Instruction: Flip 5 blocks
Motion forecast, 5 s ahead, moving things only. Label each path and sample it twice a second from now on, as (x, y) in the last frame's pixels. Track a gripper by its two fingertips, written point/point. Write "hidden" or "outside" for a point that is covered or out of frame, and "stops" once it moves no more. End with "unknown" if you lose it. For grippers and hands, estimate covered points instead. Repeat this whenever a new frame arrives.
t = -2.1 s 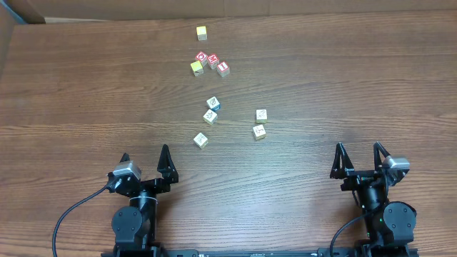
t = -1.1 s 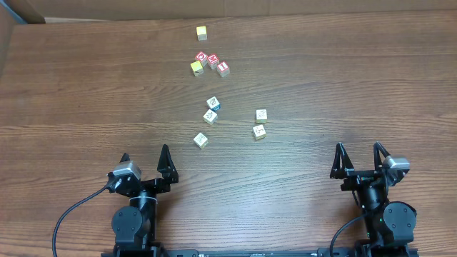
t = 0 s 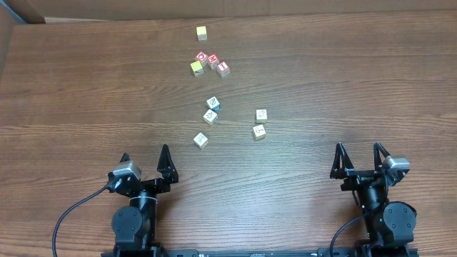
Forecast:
robot's left gripper: (129, 154)/(163, 147) (129, 154)/(163, 147) (130, 154)/(164, 147) (133, 154)/(167, 148) (133, 153)/(168, 148) (130, 151)/(168, 149) (124, 116)/(168, 114) (162, 103)/(162, 103) (171, 121)/(171, 121) (184, 137)/(184, 137) (193, 147)/(193, 147)

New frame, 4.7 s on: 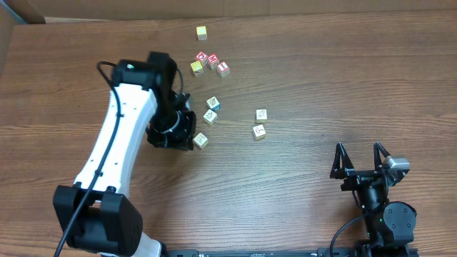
wooden block with umbrella drawing: (259, 132) (259, 132) (259, 132) (259, 132) (259, 132) (259, 132) (259, 132) (259, 132) hidden (258, 158) hidden
robot's left gripper: (191, 149)/(191, 149) (194, 140)/(194, 140) (197, 135)/(197, 135) (192, 154)/(194, 154) (194, 151)/(194, 151) (195, 151)/(195, 151) (179, 145)/(179, 145) (164, 145)/(175, 143) (164, 143)/(179, 141) (154, 138)/(181, 132) (139, 140)/(169, 127)
robot's right gripper: (339, 144)/(374, 143) (327, 149)/(355, 143) (335, 142)/(365, 135) (341, 99)/(377, 113) (306, 116)/(334, 121) (261, 125)/(289, 126) (254, 122)/(279, 123) (250, 129)/(271, 130) (259, 134)/(268, 134) (253, 152)/(261, 153) (246, 159)/(254, 160)

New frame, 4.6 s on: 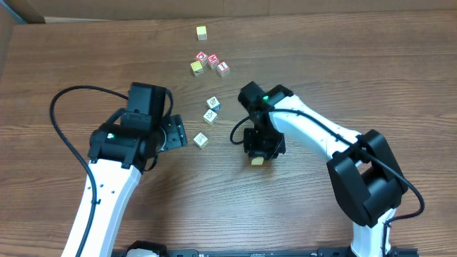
wooden block with umbrella drawing: (258, 158) hidden hidden hidden hidden hidden hidden hidden hidden (235, 165) (235, 165)
robot's left gripper: (150, 138)/(178, 130) (138, 141)/(168, 127) (139, 146)/(173, 130) (139, 146)/(173, 130) (121, 148)/(158, 132) stops
robot's right gripper: (252, 159)/(261, 159) (245, 156)/(254, 157) (229, 168)/(238, 167) (231, 171)/(240, 170) (232, 171)/(241, 171) (229, 172)/(246, 171) (232, 172)/(244, 172) (232, 168)/(240, 168) (228, 164)/(244, 163) (232, 133)/(252, 133) (230, 157)/(247, 160)

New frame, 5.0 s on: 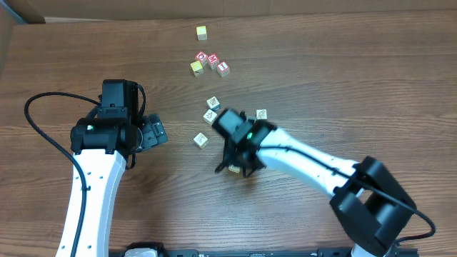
robot's right gripper: (230, 157)/(247, 160) (233, 163)/(245, 164) (234, 163)/(244, 163) (232, 161)/(244, 162) (231, 160)/(242, 160) (230, 160)/(245, 159) (243, 103)/(263, 104) (252, 112)/(272, 112) (254, 112)/(269, 112) (258, 117)/(268, 117) (262, 117)/(271, 116)

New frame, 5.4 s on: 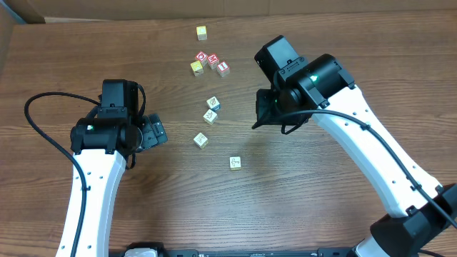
robot's right gripper: (264, 117)/(273, 117) (248, 150)/(256, 150) (249, 161)/(257, 160) (248, 162)/(258, 162) (249, 162)/(261, 162) (263, 147)/(266, 148) (261, 157)/(263, 158) (260, 161)/(262, 162) (256, 161)/(257, 162) stops

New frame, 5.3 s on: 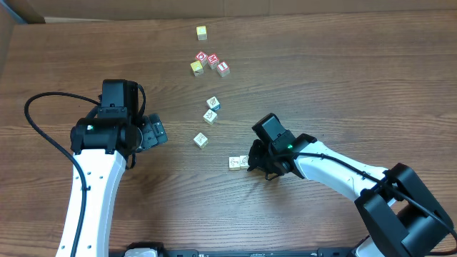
robot's left gripper: (118, 148)/(154, 132) (118, 148)/(155, 132) (118, 148)/(154, 132) (118, 147)/(154, 132) (119, 130)/(154, 113) (174, 127)/(176, 127) (187, 137)/(204, 131) (196, 142)/(209, 138) (196, 143)/(206, 140) (193, 143)/(203, 140) (192, 144)/(202, 142)
robot's right gripper: (253, 161)/(255, 162) (255, 160)/(261, 162) (300, 108)/(322, 120) (323, 109)/(351, 127) stops

